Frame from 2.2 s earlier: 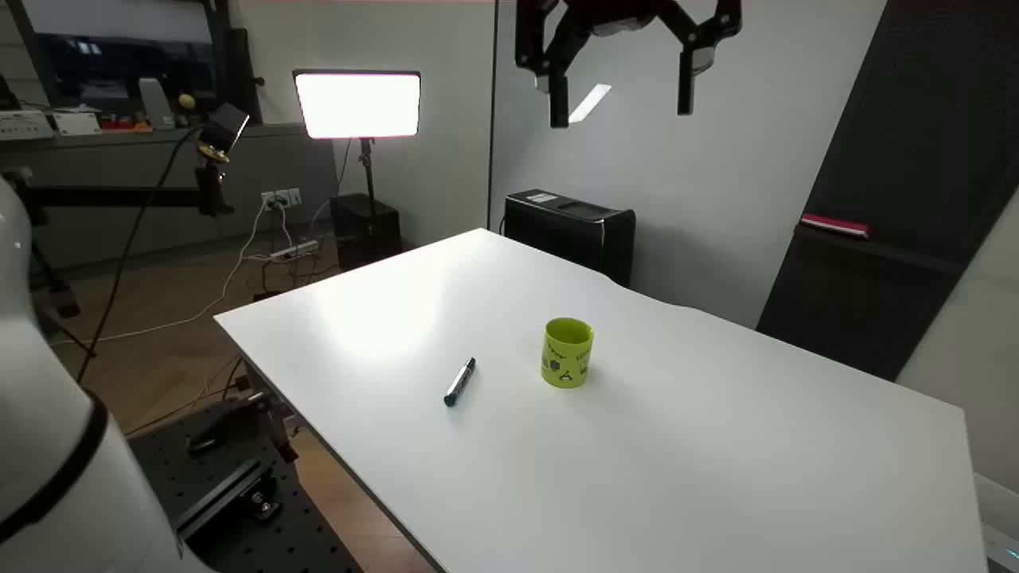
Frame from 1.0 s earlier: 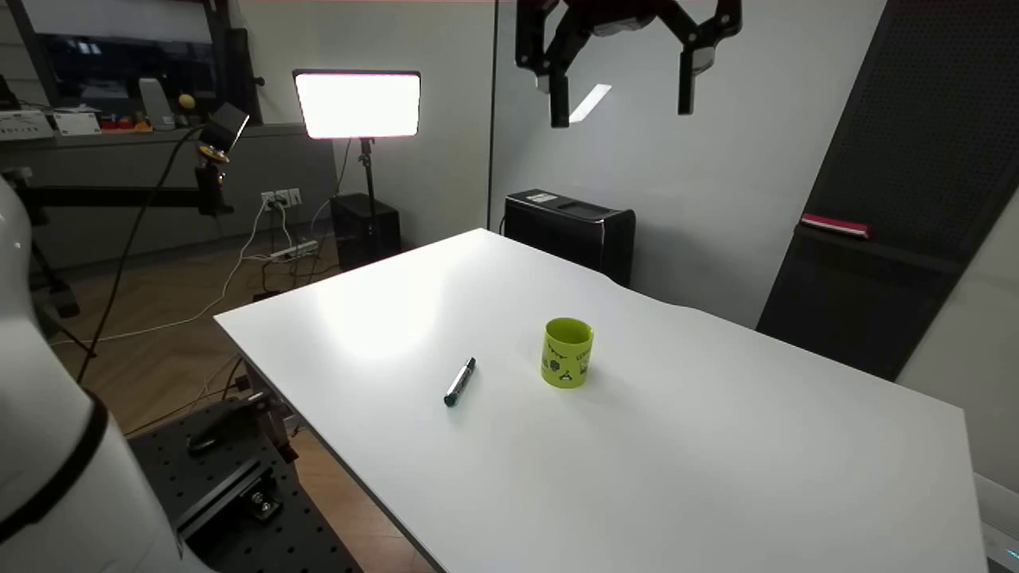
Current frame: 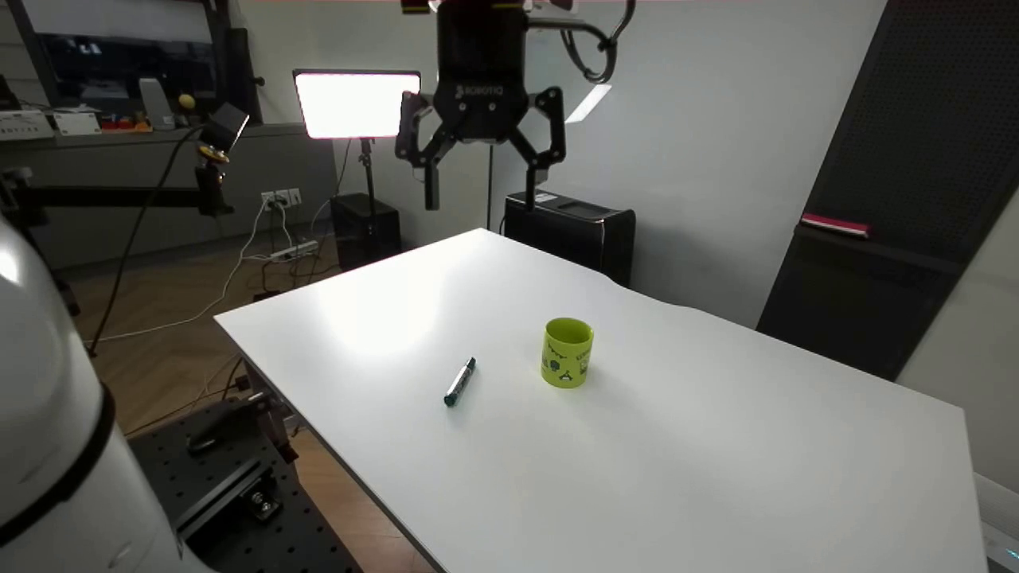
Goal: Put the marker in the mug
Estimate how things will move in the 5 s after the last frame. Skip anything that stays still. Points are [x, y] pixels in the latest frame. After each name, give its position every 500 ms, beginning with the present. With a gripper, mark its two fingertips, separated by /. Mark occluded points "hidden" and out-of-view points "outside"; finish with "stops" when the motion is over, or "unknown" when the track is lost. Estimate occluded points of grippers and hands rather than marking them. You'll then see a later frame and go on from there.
gripper: [532, 209]/[443, 207] [440, 266]/[363, 263] [441, 289]/[373, 288] [452, 346]/[391, 343] [460, 376]/[404, 370] [466, 361]/[416, 354] [484, 353]/[437, 347] [496, 370]/[449, 363] [493, 368]/[447, 360] stops

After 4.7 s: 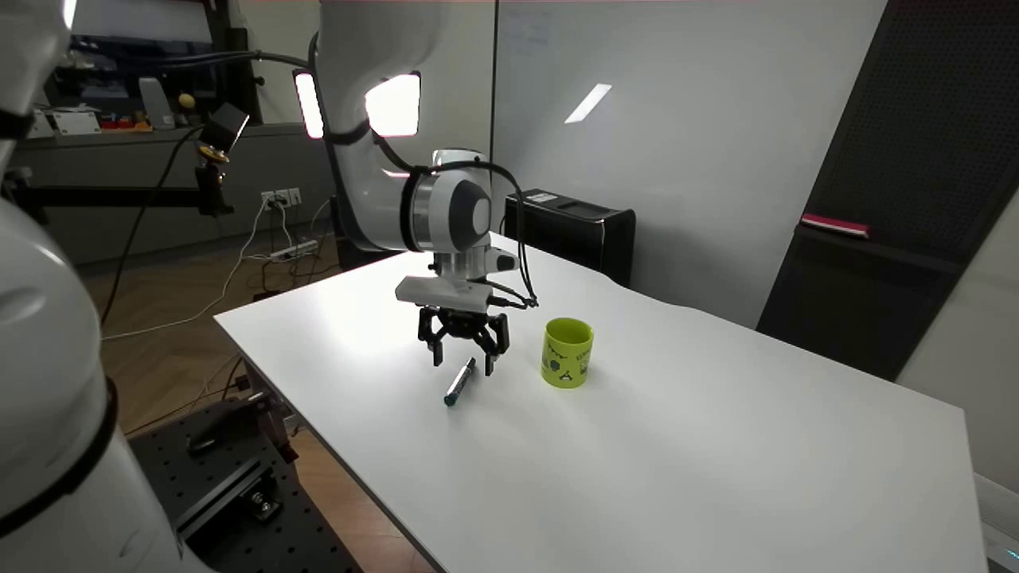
marker with dark green cap: [460, 382] [460, 382] [460, 382] [460, 382] [465, 388] [471, 379] [477, 358] [497, 339] [527, 319] [557, 312] [572, 319]
gripper: [488, 371]/[441, 362] [488, 370]/[441, 363] [486, 372]/[441, 366] [486, 387]/[447, 381] [476, 392]/[460, 390] [483, 404]/[469, 402] [488, 378]/[474, 377] [505, 336]/[491, 337] [544, 308]/[532, 313] [561, 318]/[549, 321] [585, 323]/[574, 326]

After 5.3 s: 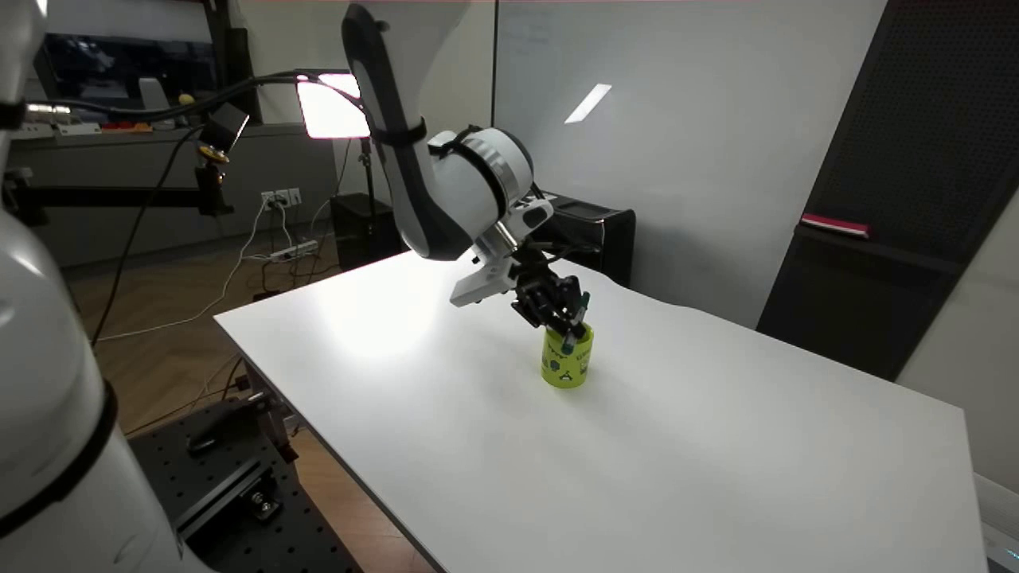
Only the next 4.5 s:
marker with dark green cap: [576, 323] [577, 318] [578, 313] [580, 309] [580, 314] [562, 335] [553, 336] stops
gripper: [580, 333]/[569, 335] [573, 328]/[563, 329] [582, 311]/[572, 312] [581, 322]/[572, 323] [581, 325]/[572, 326] [586, 321]/[562, 325] [582, 301]/[549, 308] [559, 276]/[522, 287] [525, 274]/[481, 280] [511, 274]/[472, 274]

